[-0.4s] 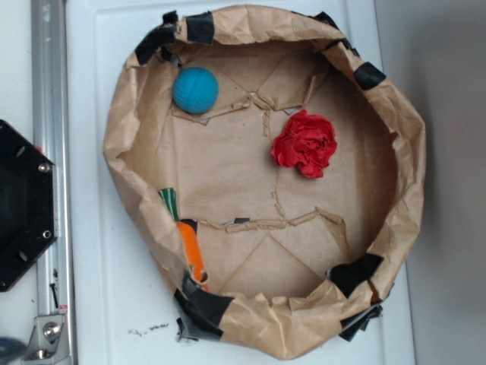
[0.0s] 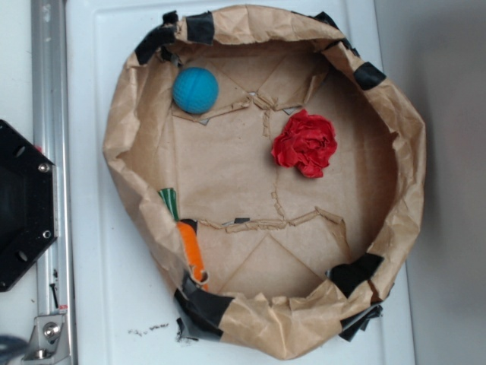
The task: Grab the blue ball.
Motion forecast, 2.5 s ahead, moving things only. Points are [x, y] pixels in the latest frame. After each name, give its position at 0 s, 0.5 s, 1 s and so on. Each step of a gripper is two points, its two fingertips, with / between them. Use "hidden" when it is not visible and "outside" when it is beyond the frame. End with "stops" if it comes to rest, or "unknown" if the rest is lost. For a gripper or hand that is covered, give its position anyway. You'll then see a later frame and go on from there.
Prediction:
blue ball: [195, 90] hidden [195, 90] [200, 89] [235, 100] [269, 111]
black robot gripper: outside [200, 167]/[252, 108] [196, 158]/[251, 113] [188, 123]/[230, 80] [218, 127]/[258, 84] [250, 139]/[289, 94]

